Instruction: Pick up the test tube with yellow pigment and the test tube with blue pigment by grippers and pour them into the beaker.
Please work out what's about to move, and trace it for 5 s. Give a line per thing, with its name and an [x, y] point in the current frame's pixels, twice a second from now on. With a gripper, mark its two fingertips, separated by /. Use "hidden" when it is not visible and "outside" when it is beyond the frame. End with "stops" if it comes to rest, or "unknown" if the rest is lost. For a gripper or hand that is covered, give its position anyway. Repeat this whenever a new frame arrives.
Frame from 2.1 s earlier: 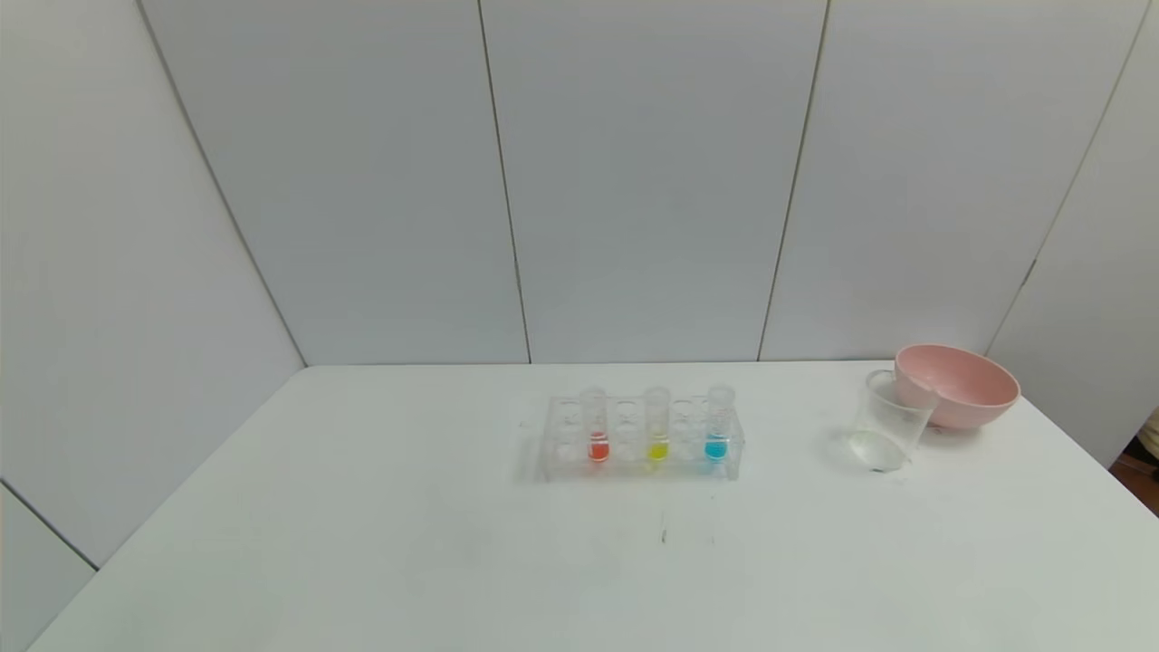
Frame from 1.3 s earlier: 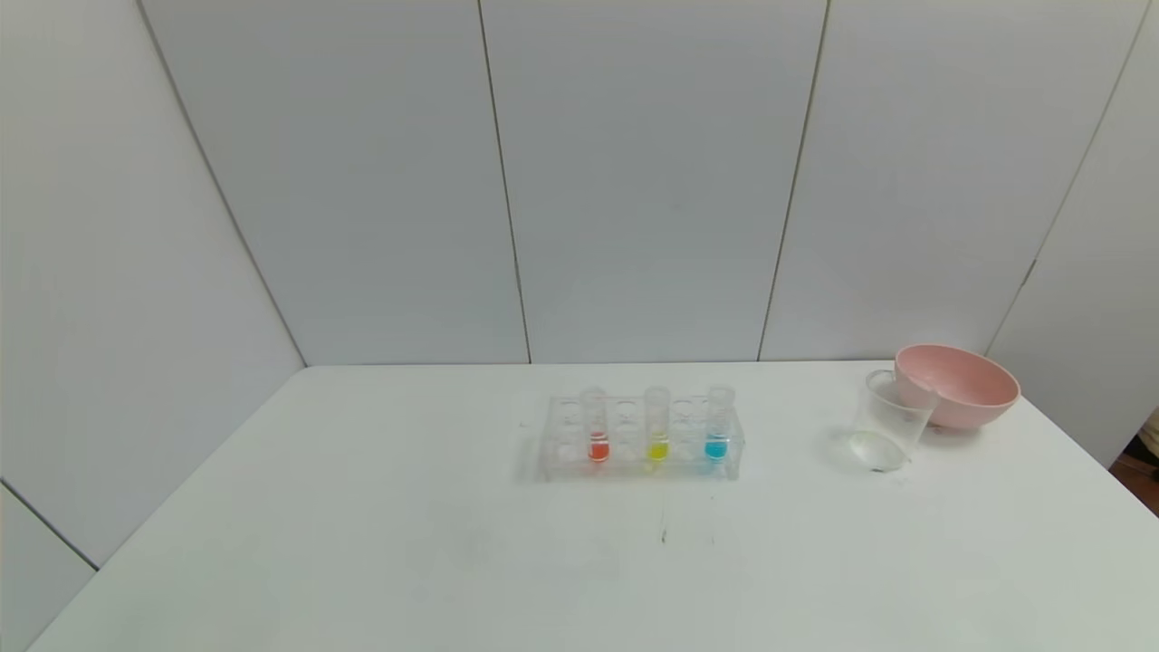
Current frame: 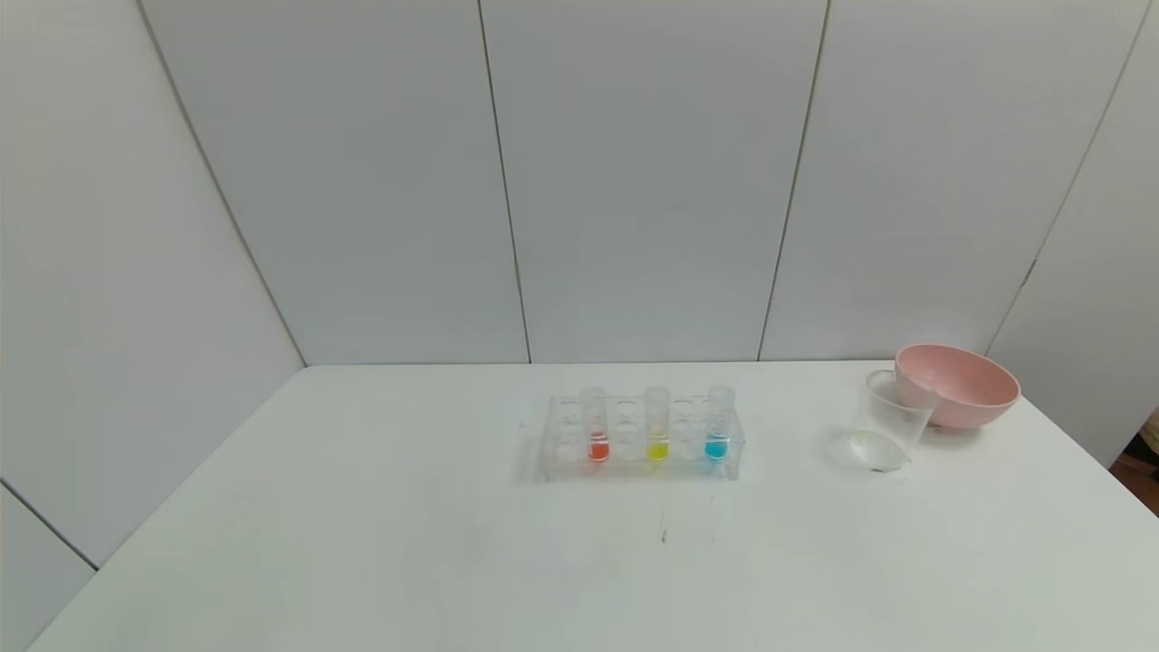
robot's right gripper: outside [1005, 382]/[1108, 384] [808, 401]/[911, 396] [658, 432]/[761, 425] [612, 461]/[710, 453] [611, 441]/[701, 437] [621, 415]/[702, 411] [633, 412]/[690, 409] [652, 413]/[672, 412] [651, 410]/[671, 409] [651, 367]/[673, 365]

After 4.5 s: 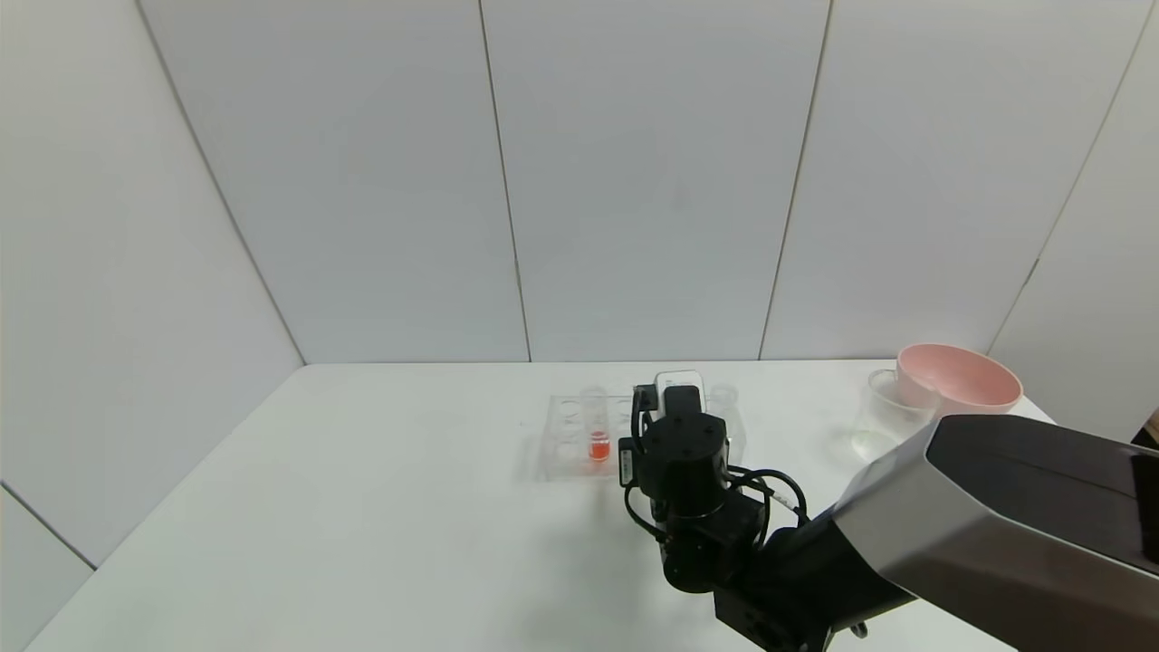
test tube with yellow pigment: hidden hidden [668, 377] [670, 370] [725, 359] [842, 366] [922, 370] [959, 364] [996, 358] stops
robot's right gripper: [651, 411]/[671, 410] [650, 371]/[672, 369] [656, 345]/[679, 343] [655, 341]/[678, 337] [715, 345]/[736, 336] [851, 361]/[866, 352] [991, 351]/[1001, 342] [1026, 342]/[1034, 333] [1008, 339]/[1016, 330] [978, 346]/[985, 335] [977, 348]/[983, 334]

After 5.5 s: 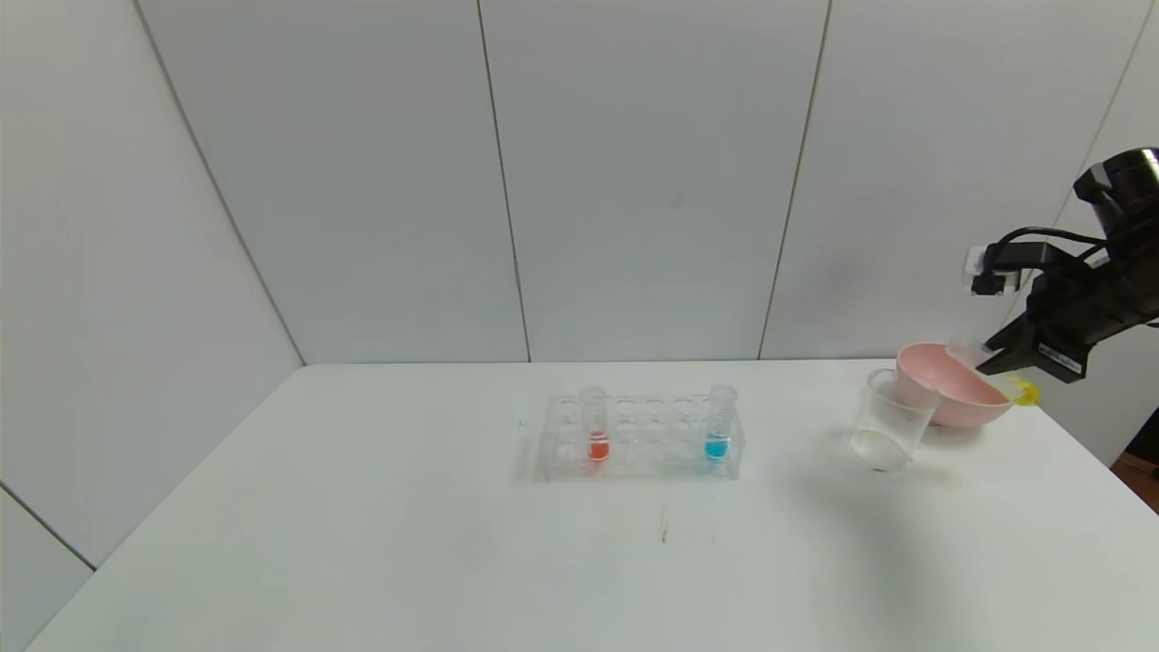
test tube with yellow pigment: [992, 371] [987, 376] [985, 373] [984, 369] [985, 366] [989, 362] [993, 358] [997, 356] [999, 353] [982, 353] [967, 351]
robot's right gripper: [982, 364]/[986, 348] [969, 371]/[972, 354] [963, 372]/[965, 354] [958, 366]/[959, 348] [964, 363]/[964, 344] [967, 362]/[966, 343] [976, 359]/[974, 339] [970, 360]/[967, 340] [981, 358]/[977, 338] [989, 354]/[985, 334] [935, 348]/[938, 329]

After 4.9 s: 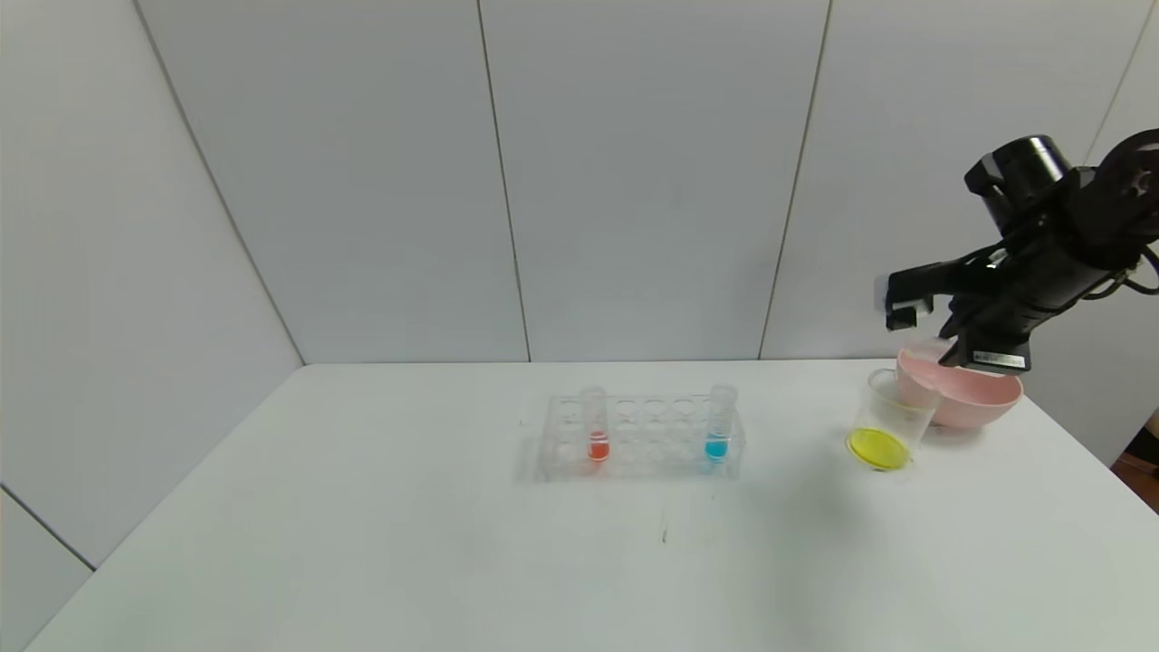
test tube with yellow pigment: [967, 353] [966, 339] [966, 325] [967, 313] [986, 329] [981, 326] [962, 337] [948, 364] [938, 384] [938, 384] hidden
robot's right gripper: [944, 355]/[944, 336] [891, 266]/[902, 254] [914, 250]/[929, 246] [982, 303]/[1000, 299] [996, 318]/[1015, 315] [987, 310]/[1003, 309] [966, 323]/[983, 322] [937, 315]/[980, 313] [898, 289]/[955, 285] [843, 314]/[913, 311] [786, 356]/[875, 354]

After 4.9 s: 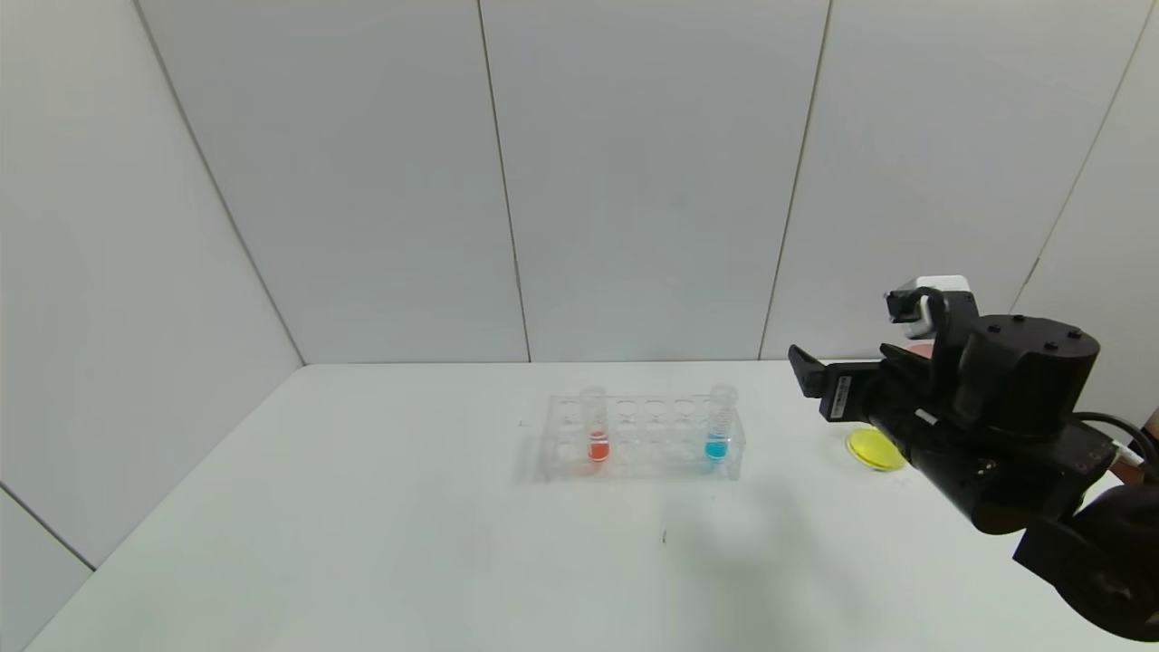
test tube with blue pigment: [719, 426] [719, 426] [719, 426] [719, 426] [719, 426] [719, 426] [720, 426] [726, 413] [736, 393] [744, 377] [751, 366]
robot's right gripper: [797, 348]/[884, 346] [732, 410]/[826, 406] [716, 440]/[807, 436] [693, 427]/[777, 422] [691, 398]/[768, 396] [688, 395]/[763, 393] [704, 398]/[743, 396] [715, 398]/[735, 398] [720, 378]/[741, 377] [729, 344]/[752, 343] [734, 337]/[758, 335]

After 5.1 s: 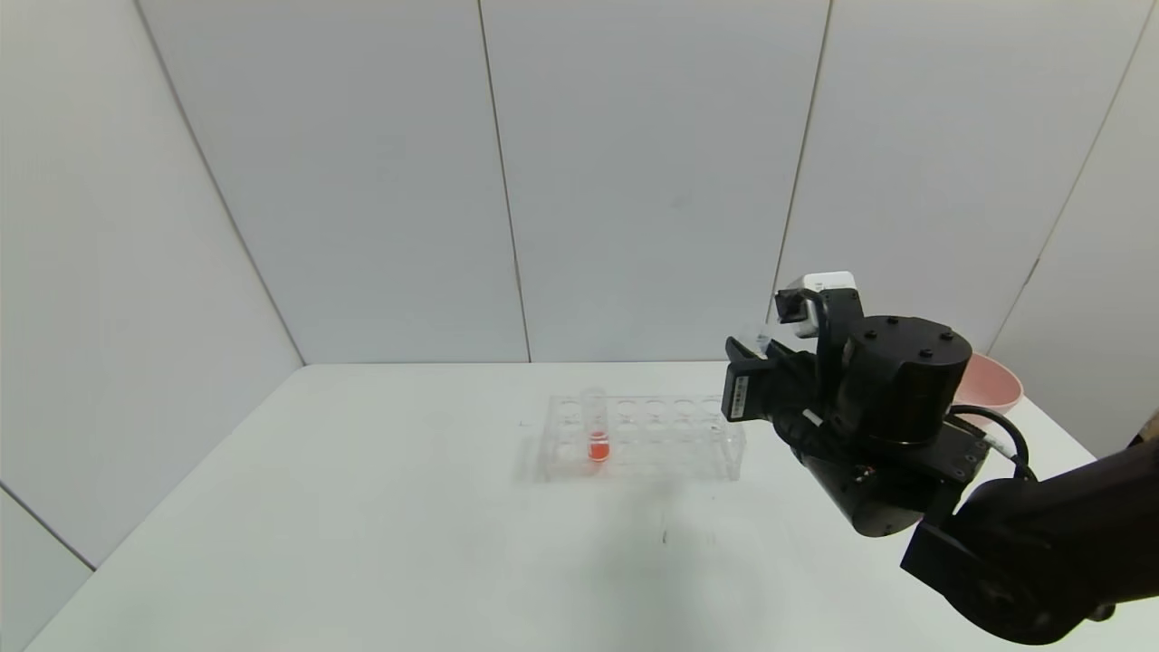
test tube with blue pigment: [751, 364] [809, 373] [980, 382] [1041, 379] [1050, 366] [1050, 358] [1023, 355] [1011, 363] [999, 371] stops
robot's right gripper: [735, 339]/[758, 337] [799, 340]/[818, 335] [971, 354]/[982, 343] [1028, 357]/[1037, 344] [1030, 344]/[1039, 332] [1021, 339]/[1028, 325] [992, 342]/[999, 327] [967, 352]/[973, 336] [953, 361]/[958, 343] [953, 376]/[956, 357] [956, 381]/[958, 362]

